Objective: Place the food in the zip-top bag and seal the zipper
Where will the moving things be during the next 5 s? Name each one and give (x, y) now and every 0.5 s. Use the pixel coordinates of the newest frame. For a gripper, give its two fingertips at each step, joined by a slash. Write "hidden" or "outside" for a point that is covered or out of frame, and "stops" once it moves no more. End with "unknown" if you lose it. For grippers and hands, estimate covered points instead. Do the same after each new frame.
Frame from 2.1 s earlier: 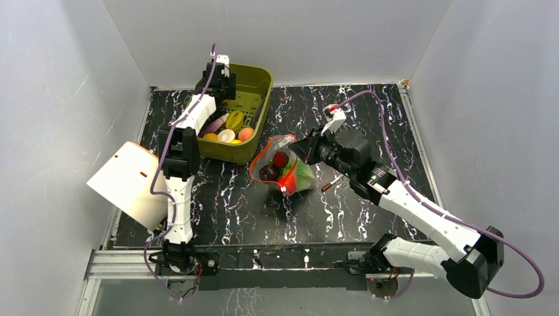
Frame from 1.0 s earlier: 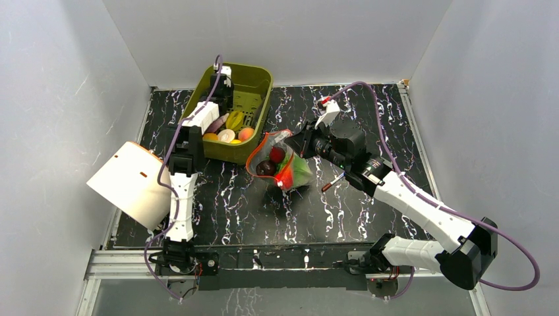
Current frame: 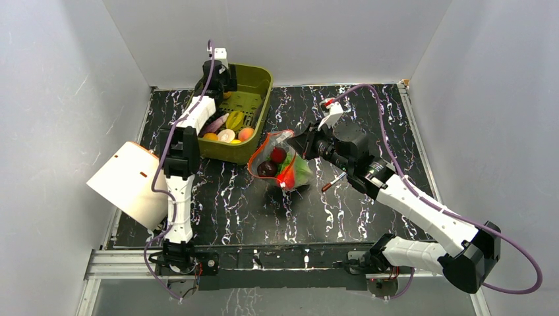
orange fruit: (225, 93) hidden hidden hidden (236, 100) (243, 115) (249, 133) (259, 142) (269, 150) (273, 154) (273, 162)
left gripper: (222, 93)/(234, 91) (222, 99)/(234, 97) (222, 103)/(233, 100) (225, 105)/(236, 100) (233, 106)/(241, 98) (239, 121)/(248, 113) (245, 140)/(254, 131) (255, 149)/(263, 141) (265, 156)/(273, 150) (267, 160)/(277, 152) (262, 164)/(275, 154)

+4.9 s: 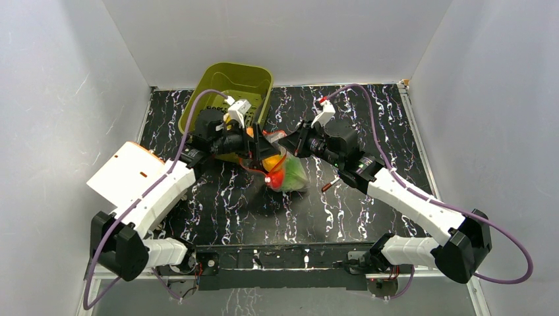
clear zip-top bag with orange zipper: (278, 163) (279, 162) (279, 161) (278, 157) (277, 152) (276, 156) (279, 147) (281, 139) (282, 143) stops
orange fruit: (273, 162) (274, 162) (276, 161) (281, 159) (286, 158) (286, 161) (285, 150) (284, 141) (285, 144) stops
dark purple plum: hidden hidden (261, 167) (265, 162) (268, 157) (266, 162) (266, 156) (267, 150) (268, 155) (270, 161) (272, 159)
dark red apple: hidden hidden (271, 152) (275, 148) (280, 144) (277, 148) (276, 141) (275, 134) (276, 140) stops
bright red pepper: (275, 179) (277, 179) (279, 180) (278, 178) (277, 176) (281, 179) (285, 169) (287, 160) (290, 163) (294, 165) (295, 163)
green lettuce: (293, 174) (294, 173) (294, 173) (284, 164) (273, 156) (272, 162) (286, 155) (299, 149) stops
left gripper: (265, 163)/(279, 153) (254, 165)/(261, 157) (247, 166)/(249, 161) (254, 157)/(257, 153) (261, 147)/(264, 144) (256, 144)/(263, 135) (238, 133)/(248, 125) (223, 123)/(234, 118) (225, 124)/(236, 119) (226, 125)/(237, 120) (229, 122)/(240, 117)
right gripper: (278, 140)/(279, 143) (279, 139)/(280, 142) (280, 139)/(281, 142) (285, 139)/(286, 143) (289, 140)/(290, 143) (288, 140)/(289, 143) (289, 126)/(290, 129) (289, 113)/(290, 117) stops

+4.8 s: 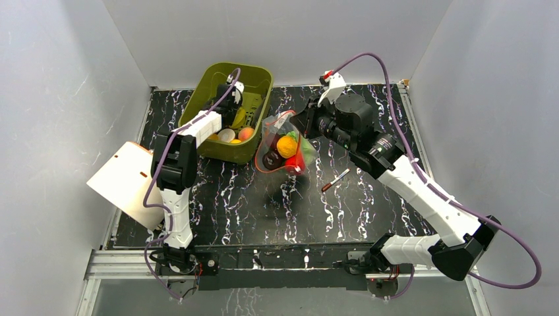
left gripper: (227, 125)/(238, 117) (230, 119)/(243, 116) (234, 118)/(248, 118) (237, 119)/(251, 118) (237, 118)/(250, 118) (238, 118)/(249, 118) (240, 118)/(251, 118) (242, 121)/(254, 122) (241, 122)/(251, 123) (240, 119)/(248, 120) (241, 113)/(250, 113)

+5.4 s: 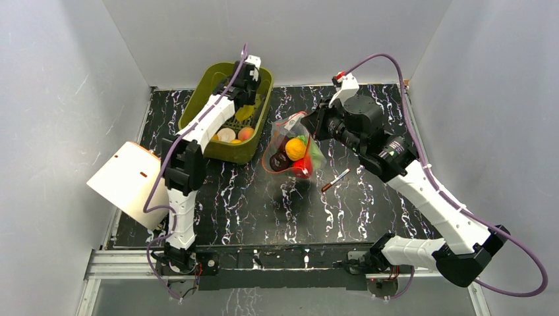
clear zip-top bag with orange zipper: (293, 147) (291, 148) (284, 151) (277, 153) (271, 155) (271, 154) (271, 156) (271, 158) (270, 162) (268, 162) (267, 155)
orange fruit: (295, 149) (292, 148) (282, 150) (275, 151) (270, 151) (270, 151) (270, 154) (270, 156) (273, 162) (276, 171) (274, 169)
yellow starfruit: (245, 111) (245, 97) (247, 116) (253, 133) (258, 147) (253, 151) (247, 154) (248, 158) (251, 166) (251, 178) (248, 173)
dark purple plum: (279, 161) (276, 158) (269, 156) hidden hidden hidden hidden hidden hidden (253, 164) (253, 157)
dark red apple: (287, 145) (285, 146) hidden hidden hidden hidden hidden hidden hidden (262, 155) hidden
bright red pepper: (302, 167) (296, 166) (285, 166) (276, 167) (269, 167) (271, 168) (270, 171) (271, 173) (273, 179) (269, 186) (263, 181)
green lettuce: (309, 153) (309, 157) (301, 159) (293, 162) (287, 163) (289, 162) (289, 164) (290, 166) (289, 169) (287, 168) (284, 164)
left gripper: (242, 106)/(252, 105) (239, 92)/(249, 91) (241, 111)/(254, 103) (247, 127)/(259, 118) (253, 141)/(265, 133) (246, 140)/(258, 130) (239, 142)/(249, 133) (244, 146)/(251, 141) (248, 144)/(253, 140) (251, 138)/(255, 135) (254, 130)/(257, 126)
right gripper: (300, 119)/(301, 122) (296, 120)/(297, 123) (285, 124)/(285, 128) (277, 126)/(277, 129) (271, 126)/(271, 129) (269, 127)/(270, 131) (268, 129)/(269, 132) (268, 131)/(269, 135) (272, 138)/(275, 143) (282, 156)/(291, 173) (274, 179)/(274, 201)

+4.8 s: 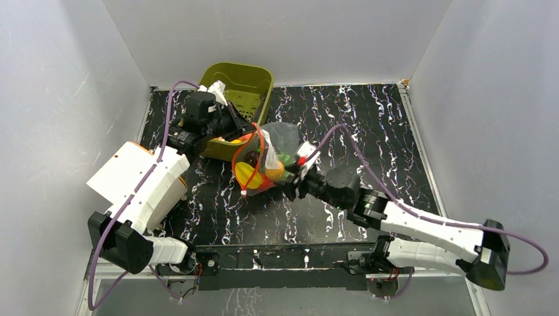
clear zip-top bag with orange zipper: (266, 157) (268, 154) (269, 153) (266, 152) (262, 151) (260, 150) (260, 152) (267, 164) (277, 184) (274, 193) (273, 193)
orange fruit: (274, 170) (274, 168) (270, 169) (271, 167) (271, 164) (272, 162) (275, 159) (278, 162) (281, 173) (273, 182) (270, 182)
yellow starfruit: (249, 175) (247, 171) (245, 169) (245, 170) (246, 172) (247, 172) (252, 171) (265, 170) (269, 182) (263, 194) (259, 195)
bright red pepper: (264, 183) (262, 178) (260, 175) hidden hidden hidden hidden (284, 184) (293, 189) (290, 193) (288, 192)
green lettuce: (284, 164) (284, 164) (284, 164) (280, 160) (277, 155) (272, 151) (265, 150) (271, 178) (285, 202) (283, 210) (281, 209)
left gripper: (252, 132)/(256, 128) (255, 128)/(258, 124) (254, 130)/(257, 127) (250, 129)/(254, 126) (247, 129)/(250, 125) (243, 128)/(247, 125) (242, 128)/(246, 125) (238, 135)/(242, 129) (239, 158)/(249, 149) (254, 182)/(259, 166) (265, 191)/(269, 174)
right gripper: (281, 171)/(286, 194) (264, 187)/(257, 205) (253, 185)/(240, 192) (253, 184)/(241, 190) (254, 184)/(241, 188) (255, 183)/(243, 186) (261, 181)/(254, 185) (279, 173)/(275, 177) (285, 172)/(282, 177) (281, 179)/(279, 183) (278, 179)/(276, 183)

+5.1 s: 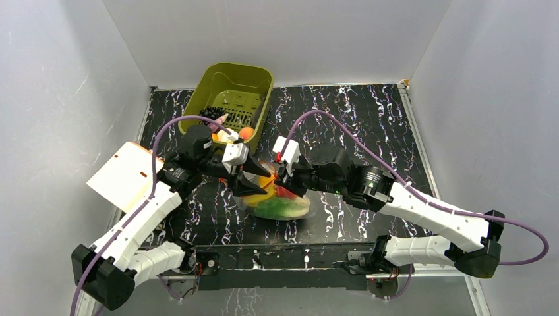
left gripper: (266, 193)/(271, 175) (271, 184)/(274, 180) (272, 182)/(274, 178) (273, 183)/(274, 175) (273, 184)/(275, 172) (273, 186)/(276, 172) (273, 187)/(277, 174) (273, 187)/(277, 181) (273, 188)/(275, 184) stops

